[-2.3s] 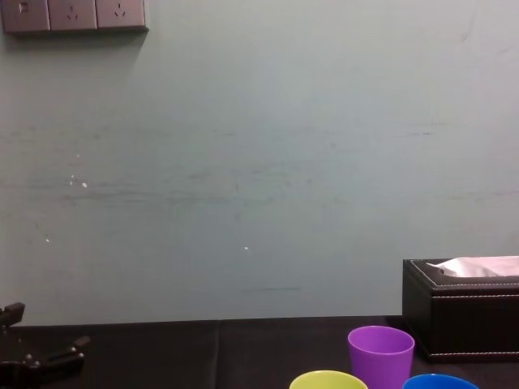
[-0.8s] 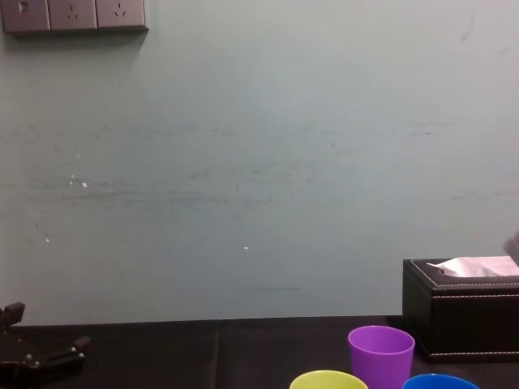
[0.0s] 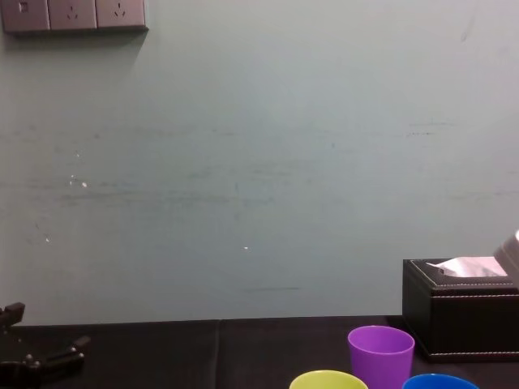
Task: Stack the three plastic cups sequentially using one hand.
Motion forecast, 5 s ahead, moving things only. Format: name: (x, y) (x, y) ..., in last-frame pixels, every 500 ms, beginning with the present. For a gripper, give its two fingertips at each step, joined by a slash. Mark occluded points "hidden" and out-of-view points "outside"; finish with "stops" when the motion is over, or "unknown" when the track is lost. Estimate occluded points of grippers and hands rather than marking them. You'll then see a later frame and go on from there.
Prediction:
blue plastic cup: (437, 387) (437, 387) (436, 387) (435, 362) (422, 331) (410, 300) (402, 291) (395, 282) (391, 289) (388, 300) (384, 326)
right gripper: outside outside outside (400, 387)/(440, 363) (386, 353)/(425, 331) (373, 318)/(411, 299) (367, 309)/(403, 291) (361, 299)/(395, 283) (358, 306)/(390, 290) (356, 318)/(387, 302) (353, 326)/(386, 308)

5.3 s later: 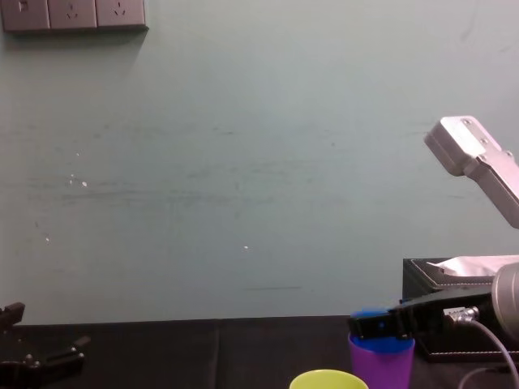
right gripper: (350, 327)/(389, 306) (349, 327)/(404, 302) (360, 313)/(418, 292) (367, 312)/(431, 288) outside outside outside outside outside outside outside

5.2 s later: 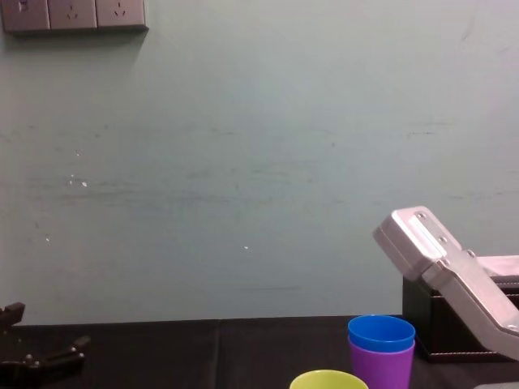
lime green plastic cup: (328, 387) (331, 387) (336, 370) (353, 291) (371, 262) (383, 273) (385, 284) (382, 296) (381, 303) (381, 348) (381, 348)
right gripper: outside outside (305, 374)/(336, 367) (323, 305)/(354, 287) (340, 274)/(370, 260) (353, 283)/(381, 269) (355, 293)/(384, 279) (353, 306)/(379, 291) (352, 314)/(379, 298) (346, 316)/(391, 293) (350, 307)/(397, 288)

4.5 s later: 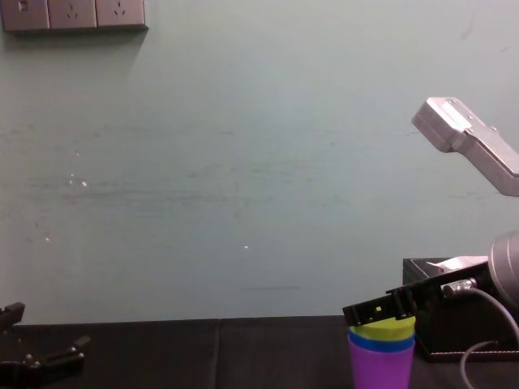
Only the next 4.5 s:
right gripper: (346, 316)/(391, 293) (350, 307)/(397, 288) (399, 301)/(460, 281) (429, 304)/(500, 285) (433, 324)/(504, 304) (436, 343)/(508, 323) stops

